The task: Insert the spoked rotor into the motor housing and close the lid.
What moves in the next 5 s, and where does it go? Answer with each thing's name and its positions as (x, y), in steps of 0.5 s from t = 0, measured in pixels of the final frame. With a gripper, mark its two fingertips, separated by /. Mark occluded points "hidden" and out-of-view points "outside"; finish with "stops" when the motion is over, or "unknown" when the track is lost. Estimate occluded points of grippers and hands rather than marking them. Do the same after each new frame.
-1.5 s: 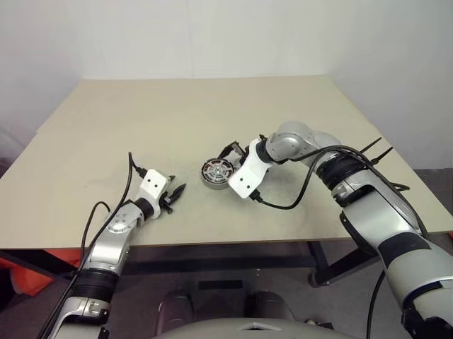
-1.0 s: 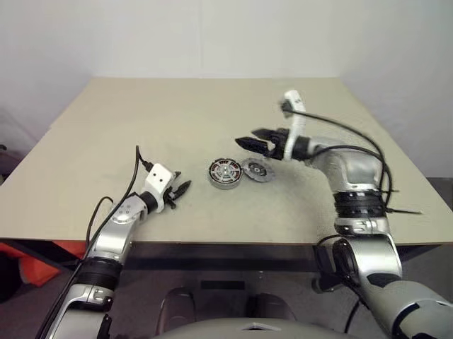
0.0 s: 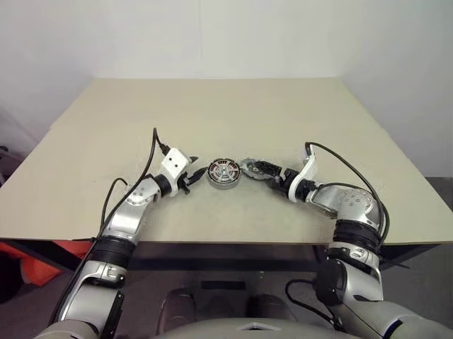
grey housing lid: (256, 169) (252, 161) (247, 152) (233, 157) (228, 157) (229, 157) (229, 157) (229, 161) (228, 170) (227, 175) (228, 177)
left gripper: (198, 157)/(208, 167) (196, 159)/(206, 168) (193, 160)/(203, 169) (185, 160)/(196, 169) (181, 161)/(191, 170) (180, 162)/(190, 171) stops
right gripper: (252, 164)/(260, 179) (247, 146)/(254, 162) (243, 128)/(249, 145) (221, 132)/(229, 146) (213, 148)/(226, 154) (214, 155)/(226, 157) (218, 154)/(234, 148) (217, 161)/(231, 149) (217, 172)/(229, 156) (216, 177)/(226, 161) (217, 179)/(227, 162)

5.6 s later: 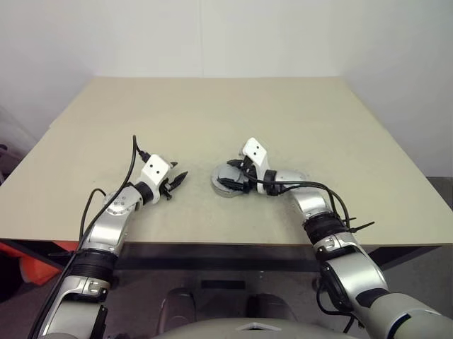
grey motor housing: (228, 182) (228, 182) (228, 182) (228, 182) (230, 182) (231, 183) (231, 183) (230, 183) (225, 178) (219, 167) (213, 157)
grey housing lid: (228, 177) (228, 177) (228, 177) (228, 177) (230, 177) (231, 178) (231, 178) (230, 178) (225, 174) (219, 163) (213, 153)
left gripper: (178, 162)/(188, 171) (180, 162)/(190, 171) (196, 164)/(204, 170) (208, 171)/(213, 173) (214, 174)/(218, 175) (215, 175)/(219, 176) (217, 175)/(221, 176) (215, 175)/(219, 176) (208, 172)/(212, 172) (195, 166)/(199, 163) (183, 161)/(185, 154)
right gripper: (217, 179)/(226, 162) (217, 181)/(226, 163) (217, 181)/(226, 163) (217, 180)/(227, 163) (223, 173)/(236, 159) (240, 154)/(256, 150) (248, 174)/(264, 184) (237, 174)/(249, 188) (227, 166)/(239, 182) (222, 156)/(231, 172) (217, 145)/(224, 162)

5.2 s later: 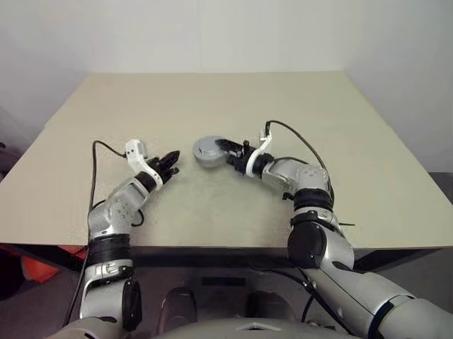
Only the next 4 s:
grey motor housing: (211, 153) (204, 140) (198, 137) (188, 138) (158, 150) (129, 162) (113, 168) (117, 167) (97, 175)
grey housing lid: (210, 148) (204, 136) (197, 133) (187, 134) (157, 146) (128, 158) (112, 164) (116, 162) (96, 172)
left gripper: (178, 158)/(180, 150) (182, 152)/(184, 139) (191, 143)/(193, 127) (191, 139)/(192, 122) (161, 149)/(160, 133) (132, 160)/(128, 144) (102, 152)/(108, 138) (74, 116)/(105, 107) (177, 146)/(200, 156)
right gripper: (214, 141)/(221, 157) (209, 129)/(215, 145) (203, 126)/(209, 142) (200, 124)/(207, 141) (205, 123)/(213, 140) (209, 122)/(219, 140) (220, 122)/(233, 133) (239, 123)/(260, 119) (247, 141)/(263, 136)

